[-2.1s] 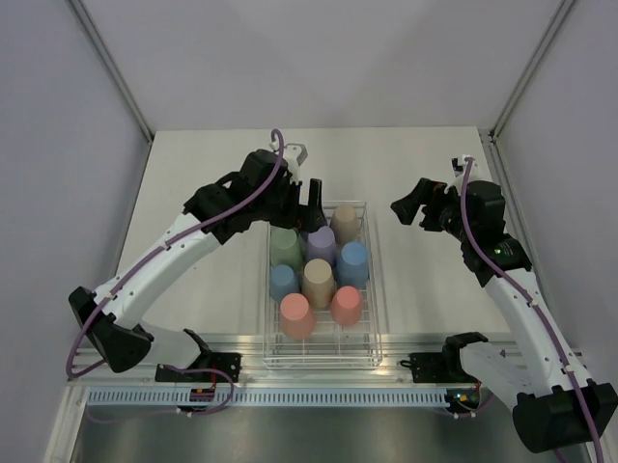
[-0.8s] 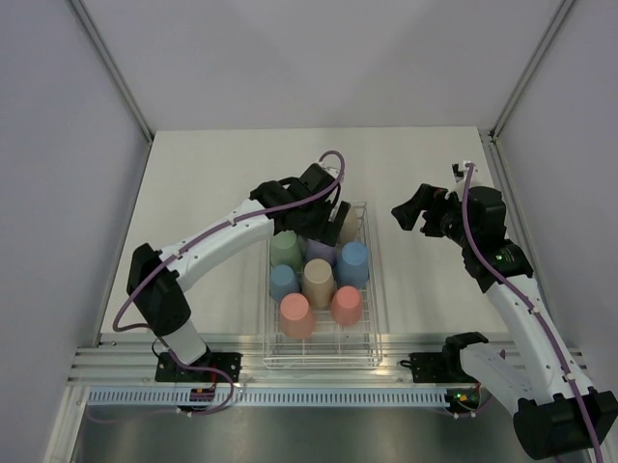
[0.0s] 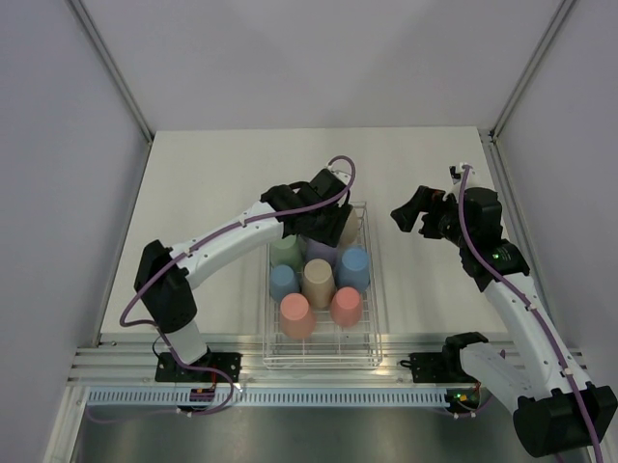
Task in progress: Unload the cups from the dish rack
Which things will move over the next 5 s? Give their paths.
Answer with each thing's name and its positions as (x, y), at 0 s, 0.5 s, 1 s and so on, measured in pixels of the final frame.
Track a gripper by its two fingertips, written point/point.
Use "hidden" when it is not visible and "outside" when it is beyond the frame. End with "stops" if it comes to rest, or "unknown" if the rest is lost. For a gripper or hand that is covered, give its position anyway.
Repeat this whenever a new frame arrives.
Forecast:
large purple cup: (322, 248) (318, 200) (316, 216) (322, 211) (330, 217) (336, 213) (352, 184) (392, 140) (409, 157) (419, 169) (419, 170)
robot's left gripper: (313, 231)/(335, 240) (291, 188)/(316, 196) (294, 208)/(314, 216) (288, 198)/(300, 203) (302, 207)/(311, 210) (306, 212)/(315, 214) (270, 202)/(290, 203) (258, 217)/(283, 215) (257, 219)/(282, 217) (260, 222)/(286, 221) (261, 223)/(287, 221)
robot's right gripper: (394, 212)/(422, 216) (391, 209)/(418, 213) (373, 212)/(374, 207) (374, 216)/(364, 222) (368, 213)/(359, 218) (348, 212)/(348, 212) (359, 173)/(359, 173) (378, 131)/(378, 131) (401, 148)/(401, 148) (411, 163)/(411, 163) (405, 164)/(412, 164)

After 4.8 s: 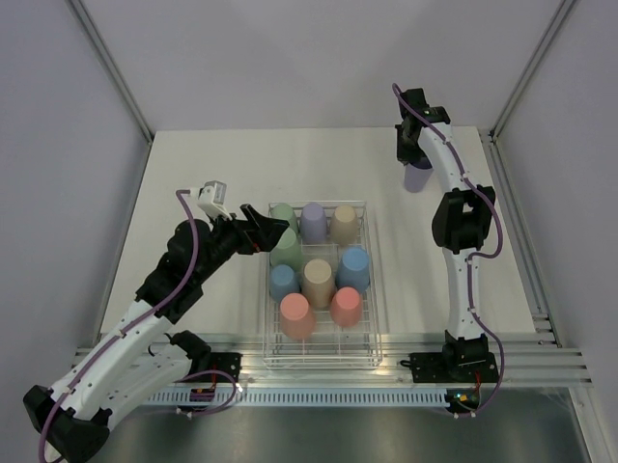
large green cup: (286, 248) (286, 248) (286, 248) (286, 248) (286, 248) (288, 250) (293, 239) (299, 228) (303, 218) (335, 194) (368, 168)
robot's left gripper: (261, 222)/(287, 221) (263, 223)/(288, 222) (288, 221)/(317, 228) (259, 222)/(292, 224) (272, 236)/(303, 241) (276, 238)/(300, 241) (282, 214)/(300, 218) (287, 217)/(291, 217) (292, 216)/(291, 215) (281, 213)/(286, 211) (257, 216)/(273, 211)
robot's right gripper: (408, 164)/(409, 164) (400, 159)/(420, 159) (381, 154)/(410, 153) (361, 199)/(390, 194) (361, 200)/(390, 196) (361, 201)/(390, 197) (338, 204)/(364, 196) (325, 225)/(339, 215) (322, 217)/(323, 216) (325, 215)/(325, 215) (366, 157)/(366, 157)

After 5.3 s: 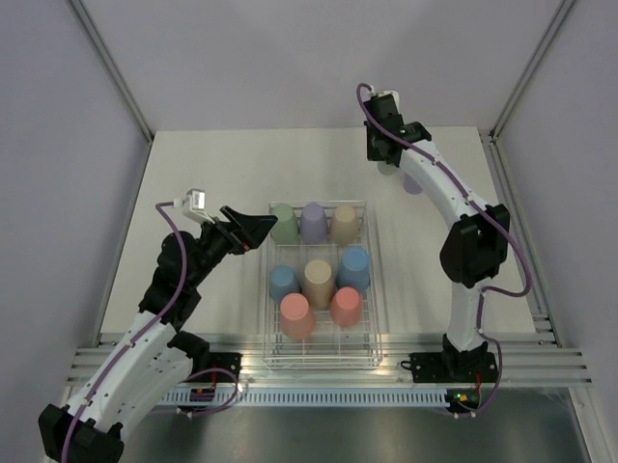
large green cup: (387, 154) (388, 165) (387, 171) (387, 171) hidden (387, 171) stops
small green cup: (284, 223) (284, 223) (284, 223) (284, 223) (284, 223) (284, 223) (288, 224) (291, 223) (284, 207) (300, 225) (306, 227)
robot's left gripper: (256, 221)/(275, 216) (256, 223)/(275, 218) (257, 223)/(275, 218) (260, 221)/(280, 218) (271, 222)/(303, 223) (260, 218)/(294, 217) (271, 214)/(301, 215) (279, 213)/(302, 214) (263, 200)/(284, 199) (283, 222)/(291, 218) (284, 213)/(285, 211)
robot's right gripper: (380, 154)/(380, 154) (379, 164)/(379, 164) (376, 166)/(379, 166) (370, 159)/(391, 156) (355, 174)/(383, 170) (357, 189)/(385, 185) (359, 195)/(387, 191) (358, 198)/(386, 193) (333, 212)/(358, 204) (316, 230)/(328, 221) (324, 229)/(335, 217)

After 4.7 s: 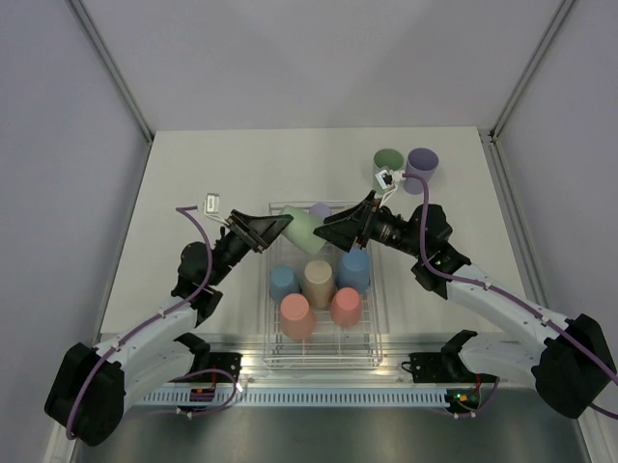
small green cup: (303, 230) (309, 225) (314, 220) (319, 216) (350, 189) (409, 195) (422, 201) (419, 202) (419, 202) hidden hidden
robot's left gripper: (287, 218)/(290, 215) (284, 212)/(285, 210) (288, 209)/(288, 205) (303, 209)/(302, 205) (288, 210)/(296, 203) (269, 217)/(291, 209) (268, 223)/(291, 216) (273, 221)/(297, 215) (280, 220)/(305, 216) (294, 218)/(325, 218) (305, 215)/(337, 215)
robot's right gripper: (315, 230)/(324, 220) (328, 228)/(339, 215) (320, 234)/(328, 224) (314, 230)/(317, 228) (333, 207)/(333, 206) (409, 196)/(410, 196) (410, 220)/(411, 220) (405, 206)/(416, 207) (407, 182)/(425, 184) (386, 196)/(409, 197) (366, 214)/(389, 212)

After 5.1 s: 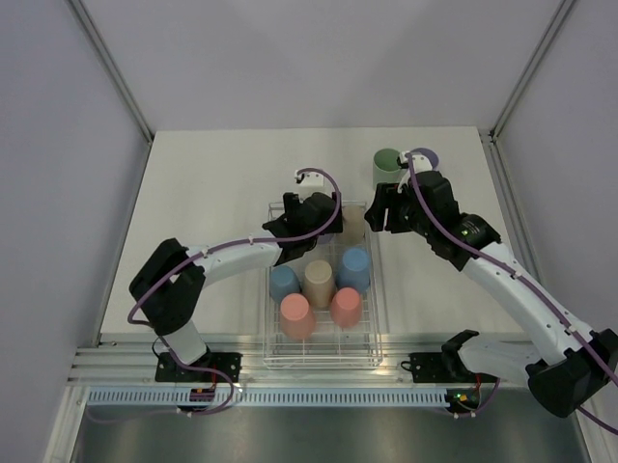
small purple cup: (321, 223) (321, 223) (303, 219) (291, 228) (298, 224) (301, 222) (303, 219) hidden (396, 196) (392, 200) (389, 203)
robot's left gripper: (304, 214)/(336, 214) (307, 211)/(329, 210) (280, 204)/(302, 200) (278, 219)/(284, 211) (289, 213)/(288, 206) (294, 214)/(292, 207) (293, 211)/(291, 202) (274, 208)/(285, 200) (272, 217)/(289, 209) (275, 208)/(298, 201) (283, 218)/(311, 220)
robot's right gripper: (367, 215)/(390, 213) (367, 217)/(390, 215) (348, 225)/(369, 222) (326, 225)/(337, 221) (322, 223)/(330, 220) (302, 226)/(306, 224) (304, 222)/(304, 222) (358, 183)/(358, 183) (392, 204)/(392, 204) (381, 205)/(382, 205) (375, 199)/(387, 198)

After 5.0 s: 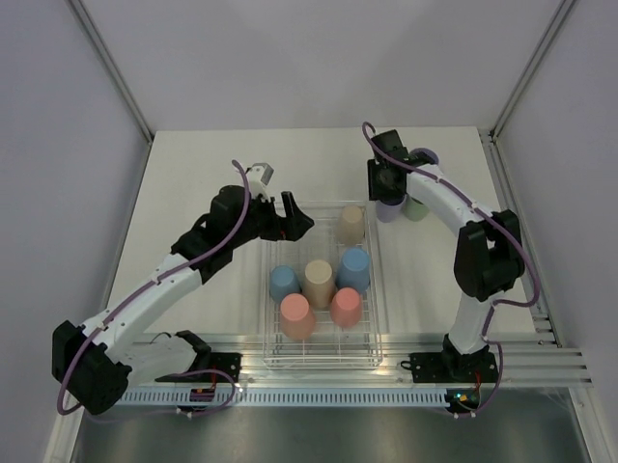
large beige cup: (319, 283) (319, 283) (318, 281) (318, 277) (310, 251) (287, 218) (302, 213) (306, 214) (312, 207) (331, 153) (350, 165)
robot's left gripper: (284, 219)/(312, 222) (294, 235)/(322, 248) (309, 256)/(332, 277) (318, 269)/(334, 286) (300, 238)/(322, 251) (266, 208)/(285, 210) (291, 205)/(295, 208) (295, 206)/(298, 207) (289, 205)/(298, 200) (251, 209)/(273, 200) (254, 220)/(279, 213)
robot's right gripper: (375, 198)/(387, 197) (374, 184)/(399, 183) (373, 194)/(399, 193) (373, 195)/(399, 194) (369, 197)/(395, 196) (336, 218)/(351, 213) (330, 222)/(336, 215) (323, 223)/(324, 219) (318, 218)/(319, 218) (330, 157)/(331, 157) (343, 170)/(344, 170)

